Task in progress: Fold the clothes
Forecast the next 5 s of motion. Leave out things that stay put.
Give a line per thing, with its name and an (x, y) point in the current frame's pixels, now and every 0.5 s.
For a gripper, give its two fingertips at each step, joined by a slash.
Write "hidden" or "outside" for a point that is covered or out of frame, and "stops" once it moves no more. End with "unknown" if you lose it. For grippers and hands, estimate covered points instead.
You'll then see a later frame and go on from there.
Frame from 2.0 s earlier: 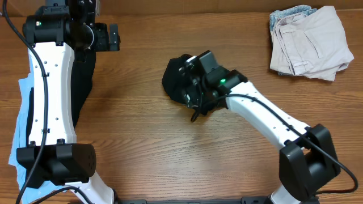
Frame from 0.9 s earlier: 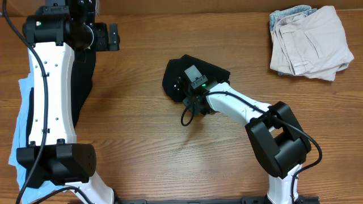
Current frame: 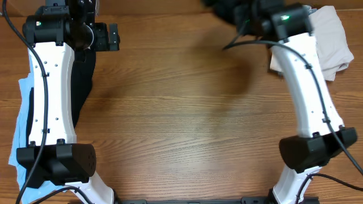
folded black garment with white label: (233, 6) hidden hidden hidden (330, 31) (300, 41) stops
robot's right gripper: (250, 14)/(251, 14) outside (357, 3)/(358, 3) (359, 14)/(360, 15) (308, 31)/(308, 31) (284, 30)/(287, 31) (299, 29)/(302, 30) (303, 38)/(317, 47) (300, 32)/(319, 46) (308, 12)/(330, 24) (309, 23)/(309, 23)

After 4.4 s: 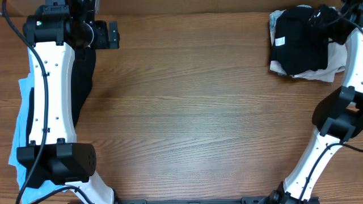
robot's right gripper: (309, 15)/(331, 29) (312, 14)/(313, 14) (302, 19)/(315, 25) outside outside outside outside (264, 53)/(304, 41) (252, 113)/(284, 103) (249, 119)/(278, 113) (249, 119)/(278, 113)

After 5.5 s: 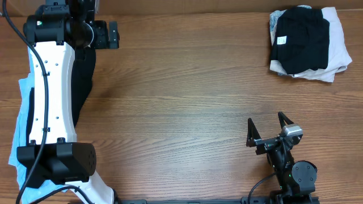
robot's left gripper: (87, 39)/(118, 37) (82, 36)/(114, 34) (82, 55)/(117, 57) (90, 102)/(123, 105) (89, 111)/(123, 113) (94, 118)/(125, 118) stops

